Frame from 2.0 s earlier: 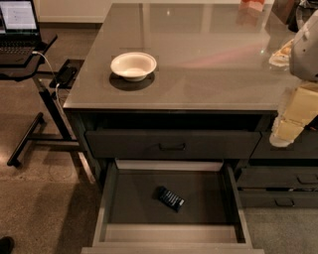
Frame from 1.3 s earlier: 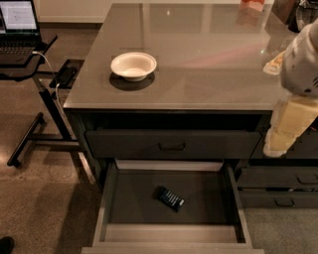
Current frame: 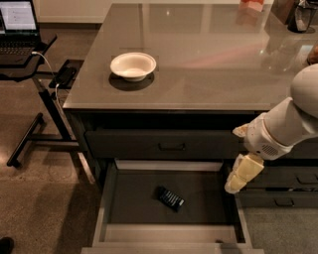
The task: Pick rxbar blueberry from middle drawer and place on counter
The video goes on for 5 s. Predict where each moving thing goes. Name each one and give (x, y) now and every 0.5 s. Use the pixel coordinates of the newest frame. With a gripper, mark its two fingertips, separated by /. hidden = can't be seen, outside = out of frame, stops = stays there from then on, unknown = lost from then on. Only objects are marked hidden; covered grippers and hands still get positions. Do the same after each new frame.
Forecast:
robot gripper: (235, 132)/(229, 190) (227, 143)/(220, 195) (220, 155)/(210, 200) (215, 164)/(203, 205) (214, 168)/(201, 208) (210, 172)/(197, 213) (203, 175)/(187, 218) (199, 172)/(182, 213) (195, 173)/(178, 215) (189, 175)/(171, 217) (183, 177)/(167, 219)

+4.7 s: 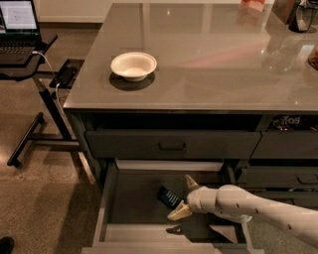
dark blue snack bar: (171, 199) (171, 199) (171, 199) (171, 199) (171, 199) (171, 199) (172, 198) (176, 195) (183, 189) (197, 181) (211, 176)
robot gripper: (186, 176)/(169, 218) (182, 177)/(166, 219) (181, 179)/(165, 220) (179, 181)/(166, 217) (174, 189)/(165, 211) (172, 190)/(166, 206) (172, 190)/(167, 204) (175, 188)/(170, 202) (181, 182)/(177, 196) (195, 174)/(191, 189) (208, 167)/(204, 184)

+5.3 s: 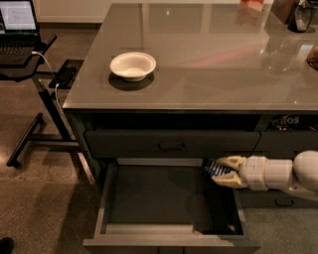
dark blue snack bar: (221, 171) (227, 151) (236, 130) (245, 114) (248, 106) (241, 81) (227, 46) (210, 35) (210, 42) (210, 49) (205, 61)
robot gripper: (217, 161)/(213, 179) (224, 141)/(219, 160) (232, 119)/(228, 140) (239, 102)/(235, 124) (242, 94)/(238, 116) (235, 69)/(232, 92) (221, 31)/(219, 57) (204, 21)/(202, 46) (205, 28)/(203, 51) (205, 36)/(204, 58) (201, 48)/(200, 69)

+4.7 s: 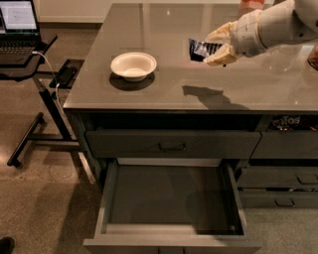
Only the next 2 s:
dark blue snack bar: (210, 53) (203, 65) (200, 73) (198, 80) (196, 86)
robot gripper: (205, 39)/(204, 61) (199, 53)/(199, 73) (197, 58)/(197, 78) (197, 58)/(196, 80) (197, 59)/(196, 82)

